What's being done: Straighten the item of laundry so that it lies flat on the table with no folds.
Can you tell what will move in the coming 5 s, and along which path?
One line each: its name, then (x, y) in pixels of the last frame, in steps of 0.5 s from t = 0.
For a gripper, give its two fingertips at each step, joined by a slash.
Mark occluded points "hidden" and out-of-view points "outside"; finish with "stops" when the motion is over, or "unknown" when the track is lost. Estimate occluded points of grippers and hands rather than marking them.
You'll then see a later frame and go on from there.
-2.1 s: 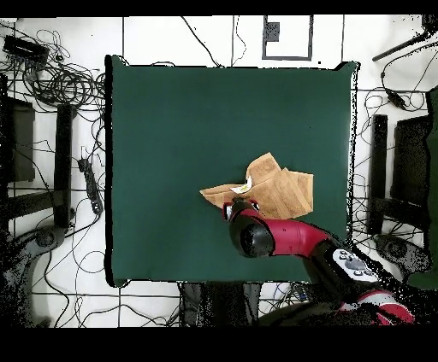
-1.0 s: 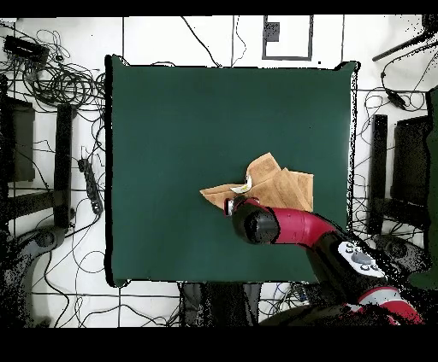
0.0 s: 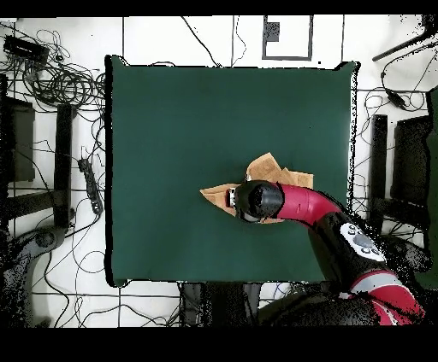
gripper: (237, 200)/(237, 200) (243, 204)/(243, 204) (265, 206)/(265, 206) (266, 204)/(266, 204) (257, 203)/(257, 203) (253, 194)/(253, 194) (258, 181)/(258, 181) (264, 167)/(264, 167) (260, 166)/(260, 166) stops

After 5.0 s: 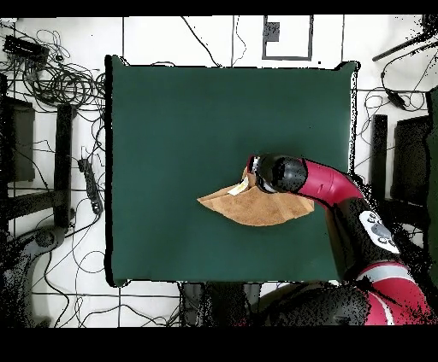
gripper: (260, 166)/(260, 166) (257, 165)/(260, 166) (255, 165)/(260, 166) (253, 164)/(260, 165) (251, 163)/(260, 165) stops

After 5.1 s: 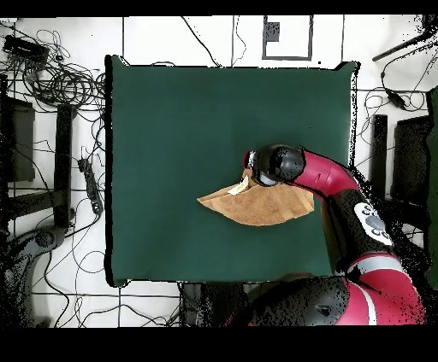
tan towel: (264, 195) (264, 195) (264, 195) (264, 195) (264, 195) (264, 195) (264, 195) (264, 195) (262, 203) (263, 213) (264, 215)
gripper: (249, 162)/(261, 165) (249, 162)/(261, 165) (249, 162)/(261, 165) (249, 162)/(261, 165) (259, 165)/(260, 165) (260, 165)/(260, 165) (260, 165)/(260, 165) (260, 166)/(260, 166) (255, 175)/(255, 175) (242, 196)/(242, 196) (242, 195)/(242, 195)

